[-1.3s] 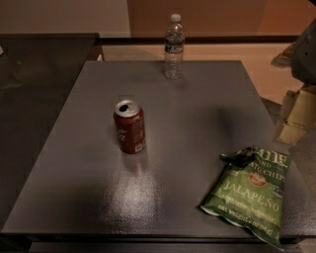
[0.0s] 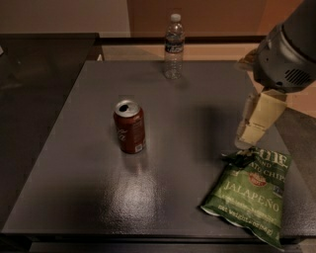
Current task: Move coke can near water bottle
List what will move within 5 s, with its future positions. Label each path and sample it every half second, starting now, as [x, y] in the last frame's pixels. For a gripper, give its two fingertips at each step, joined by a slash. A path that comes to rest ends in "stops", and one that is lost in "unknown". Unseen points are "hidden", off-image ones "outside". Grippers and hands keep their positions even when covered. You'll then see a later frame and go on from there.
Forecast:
red coke can: [130, 127] [130, 127] [130, 127] [130, 127] [130, 127] [130, 127] [130, 127] [130, 126] [135, 121] [150, 106] [166, 89]
robot gripper with beige fingers: [241, 146]/[238, 65] [211, 148]/[211, 71] [181, 150]/[184, 77] [163, 150]/[168, 80] [150, 151]/[156, 84] [141, 150]/[147, 89] [131, 150]/[137, 93] [124, 142]/[130, 101] [126, 128]/[133, 105] [142, 112]/[148, 90] [157, 93]/[165, 74]

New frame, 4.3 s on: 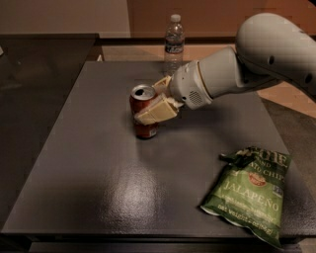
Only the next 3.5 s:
red coke can: [144, 112] [161, 95] [170, 82] [175, 73] [176, 71] [177, 71] [180, 71] [182, 71]
robot gripper with beige fingers: [137, 118]/[143, 96] [152, 99]/[159, 80] [161, 86]/[169, 68] [165, 77]/[173, 62] [166, 74]/[174, 60] [168, 73]/[176, 59] [170, 73]/[178, 60] [172, 74]/[180, 61]

